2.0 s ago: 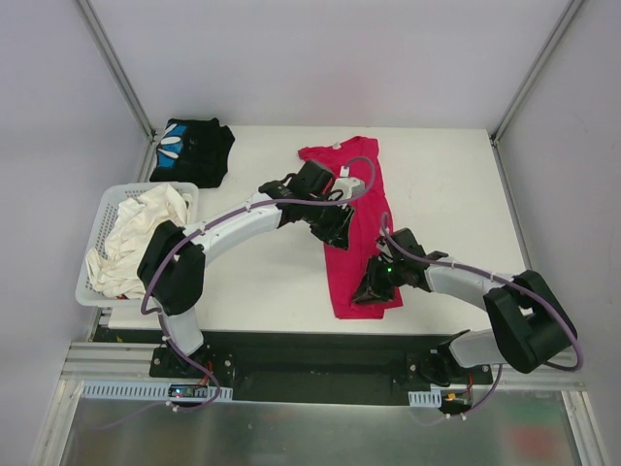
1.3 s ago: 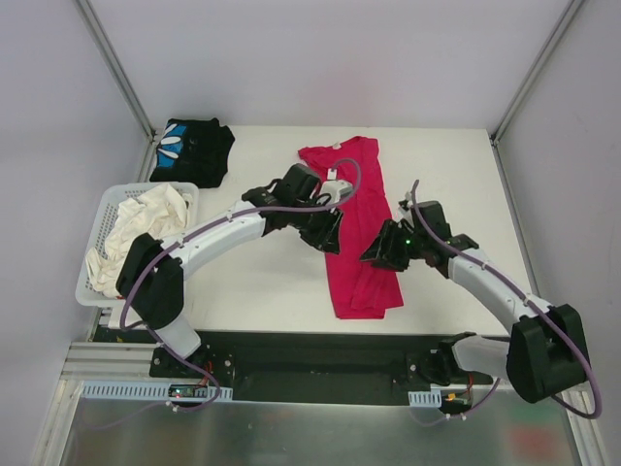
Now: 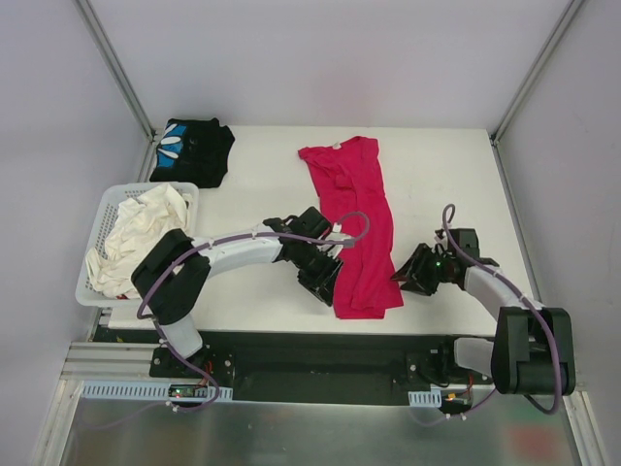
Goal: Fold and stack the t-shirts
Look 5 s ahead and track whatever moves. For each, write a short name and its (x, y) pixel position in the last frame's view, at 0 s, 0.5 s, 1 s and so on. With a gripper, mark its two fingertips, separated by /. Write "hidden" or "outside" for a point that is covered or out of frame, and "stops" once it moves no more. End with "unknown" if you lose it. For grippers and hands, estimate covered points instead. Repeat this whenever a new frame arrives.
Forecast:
robot's left gripper: (326, 299)/(332, 303) (333, 298)/(339, 302) (340, 293)/(345, 297) (330, 281)/(337, 285) (334, 284)/(342, 289) (321, 293)/(337, 299) (332, 300)/(349, 306) (335, 300)/(351, 306) (336, 300)/(352, 305) (337, 299)/(353, 305) (342, 302)/(349, 305)

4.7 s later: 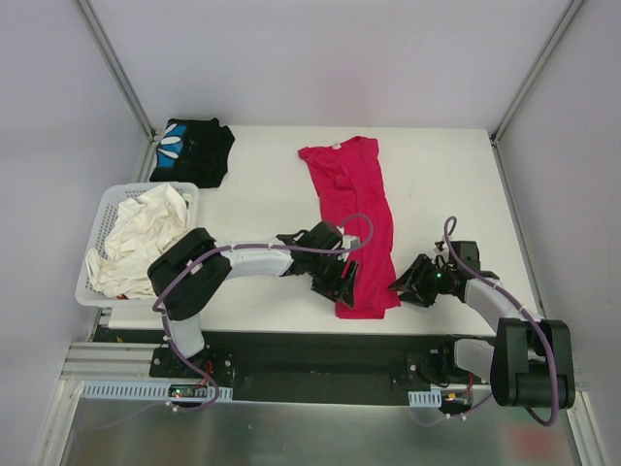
red t-shirt: (356, 223) (356, 223) (356, 223) (356, 223) (356, 222) (356, 222) (356, 222) (356, 220) (355, 212) (354, 202) (353, 197)
robot's left gripper: (339, 299)/(353, 304) (342, 303)/(349, 305) (342, 302)/(349, 305) (341, 296)/(349, 299) (340, 292)/(348, 295) (342, 294)/(346, 295) (341, 297)/(342, 298) (342, 291)/(342, 292) (339, 271)/(340, 271) (330, 251)/(331, 251) (329, 234)/(330, 235)
robot's right gripper: (389, 287)/(398, 296) (392, 291)/(394, 293) (393, 292)/(393, 292) (392, 286)/(392, 286) (392, 281)/(392, 281) (392, 281)/(392, 281) (392, 281)/(392, 281) (391, 278)/(391, 278) (391, 258)/(391, 258) (390, 237)/(390, 237) (386, 217)/(386, 217)

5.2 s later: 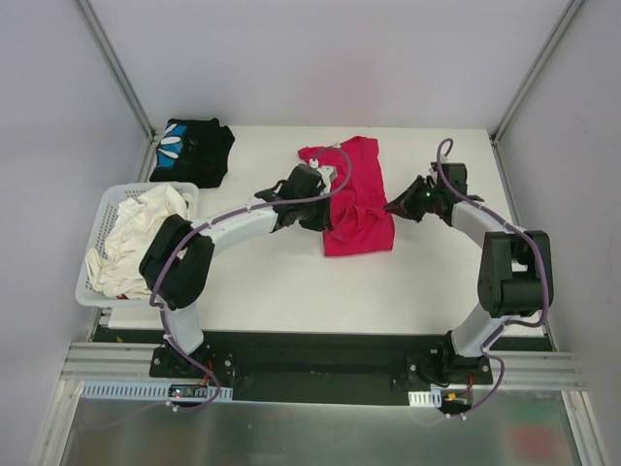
robot's left gripper: (330, 226)/(330, 226) (328, 199)/(329, 200) (333, 209)/(334, 209) (318, 202)/(344, 206) (308, 194)/(335, 200) (303, 205)/(329, 216) (304, 208)/(330, 220) (305, 209)/(331, 221) (307, 212)/(332, 224) stops
robot's right gripper: (385, 208)/(385, 208) (382, 196)/(382, 196) (379, 194)/(379, 195) (383, 178)/(386, 182) (372, 199)/(374, 201) (353, 212)/(356, 215) (347, 212)/(353, 215) (346, 209)/(350, 211) (347, 205)/(347, 205) stops

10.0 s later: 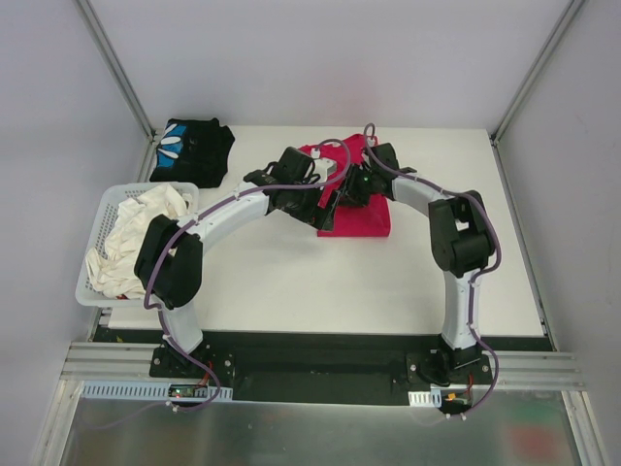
red t-shirt: (350, 185) (350, 185) (350, 185) (350, 185) (350, 185) (350, 185) (350, 185) (351, 187) (353, 199) (359, 228) (362, 242)
robot's left gripper: (308, 215)/(333, 228) (308, 215)/(333, 228) (308, 215)/(333, 228) (309, 216)/(334, 228) (311, 213)/(335, 226) (311, 208)/(335, 222) (326, 187)/(348, 204) (327, 203)/(348, 219) (321, 201)/(343, 218) (315, 199)/(338, 216) (313, 205)/(336, 220)
robot's right gripper: (332, 200)/(338, 203) (333, 194)/(333, 194) (332, 179)/(332, 179) (330, 179)/(331, 179) (337, 179)/(343, 183) (368, 184)/(375, 189) (364, 207)/(369, 212) (357, 210)/(361, 215) (358, 227)/(362, 233) (363, 272)/(368, 277) (362, 239)/(368, 244)

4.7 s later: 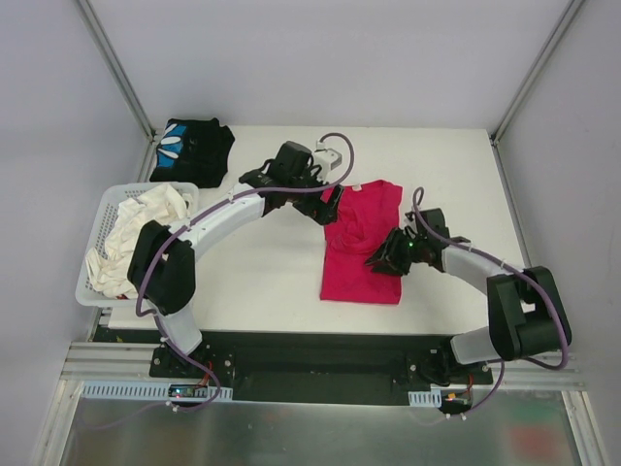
red t-shirt: (362, 242) (362, 242) (362, 242) (362, 242) (361, 241) (361, 238) (361, 238) (361, 227) stops
robot's left gripper: (314, 201)/(337, 218) (312, 206)/(336, 221) (312, 206)/(336, 222) (312, 206)/(336, 222) (312, 206)/(336, 221) (312, 206)/(336, 222) (313, 206)/(336, 222) (314, 209)/(337, 225) (325, 231)/(346, 247) (345, 231)/(363, 248) (353, 227)/(370, 245)
robot's right gripper: (365, 263)/(372, 269) (362, 244)/(368, 249) (363, 245)/(369, 250) (364, 251)/(371, 256) (361, 250)/(367, 255) (360, 241)/(366, 246) (364, 234)/(370, 239) (363, 221)/(369, 227) (371, 209)/(377, 214) (376, 208)/(381, 214) (377, 210)/(383, 216)

